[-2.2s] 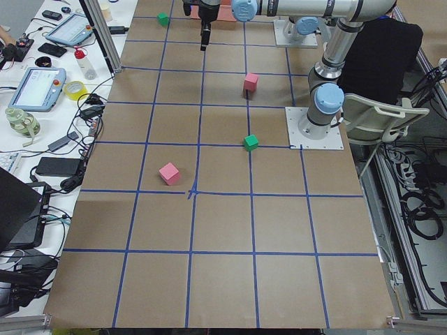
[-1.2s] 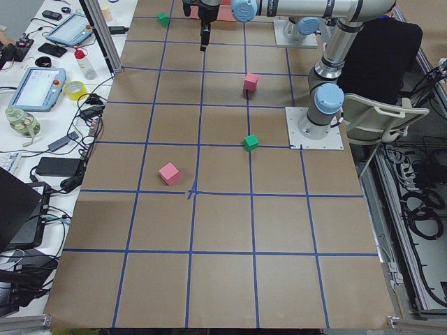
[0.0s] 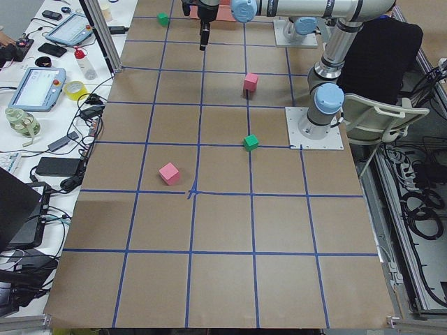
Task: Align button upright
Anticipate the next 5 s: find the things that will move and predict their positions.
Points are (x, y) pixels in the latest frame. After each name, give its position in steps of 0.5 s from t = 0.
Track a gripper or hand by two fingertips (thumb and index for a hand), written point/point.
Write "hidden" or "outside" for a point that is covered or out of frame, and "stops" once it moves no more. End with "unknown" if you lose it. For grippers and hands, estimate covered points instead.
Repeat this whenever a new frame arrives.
human hand on the left: (15, 43)/(14, 46) (15, 43)/(14, 46) (15, 42)/(14, 46) (18, 38)/(20, 41) stops
robot's right gripper: outside outside outside outside outside outside outside (212, 4)/outside (214, 8)/(216, 1) (216, 12)/(218, 5) (217, 12)/(218, 8)

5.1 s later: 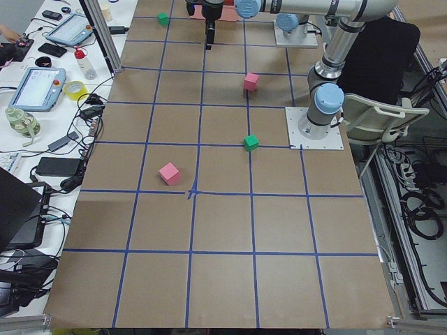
yellow-capped push button: hidden hidden hidden hidden hidden (181, 49) (182, 53) (184, 60) (186, 68) (186, 72) (186, 72)
robot's right gripper: (216, 11)/(217, 8) (213, 3)/outside outside (200, 0)/outside (191, 25)/(192, 21) (184, 45)/(186, 41) (186, 64)/(187, 60) (188, 73)/(189, 69) (189, 74)/(190, 68) (190, 62)/(191, 53) (192, 23)/(196, 14)

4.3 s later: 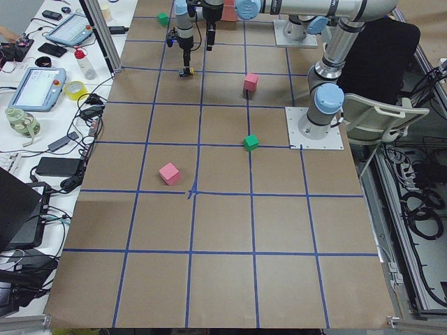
robot's left gripper: (209, 51)/(209, 37) (209, 51)/(209, 37) (206, 48)/(205, 34) (205, 53)/(204, 40) (205, 55)/(205, 42) (202, 58)/(202, 44) (199, 67)/(197, 54) (192, 70)/(190, 58) (187, 73)/(185, 61) (190, 78)/(189, 68) (189, 76)/(187, 69)
robot's right gripper: (189, 71)/(190, 61) (189, 43)/(191, 34) (198, 5)/outside outside outside outside outside stops

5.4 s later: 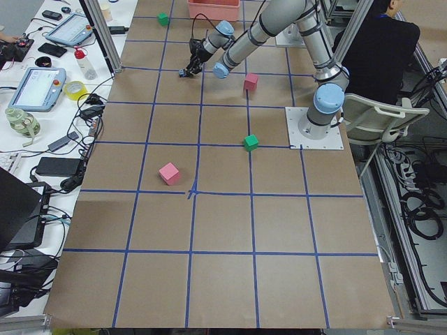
yellow-capped push button: (186, 72) (186, 72) (186, 72) (186, 72) (186, 73) (189, 68) (193, 64) (195, 61) hidden hidden hidden
robot's left gripper: (188, 75)/(188, 69) (188, 70)/(188, 68) (188, 70)/(187, 65) (191, 76)/(190, 68) (192, 78)/(191, 71) (191, 74)/(190, 68) (194, 65)/(193, 59) (204, 62)/(201, 56) (208, 61)/(203, 56) (208, 58)/(202, 54) (211, 61)/(206, 57)

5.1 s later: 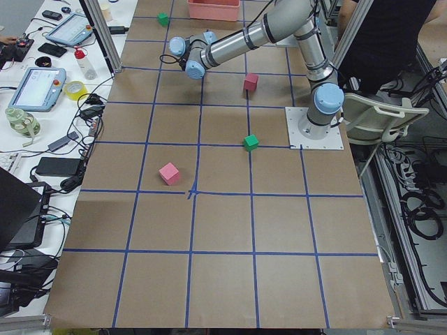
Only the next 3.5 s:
human hand on the left: (17, 38)/(15, 43) (19, 37)/(17, 42) (21, 36)/(20, 41) stops
robot's left gripper: (211, 62)/(206, 57) (210, 62)/(205, 58) (210, 63)/(204, 60) (207, 65)/(196, 58) (201, 61)/(190, 50) (205, 58)/(200, 45) (204, 50)/(208, 37) (205, 47)/(210, 35)

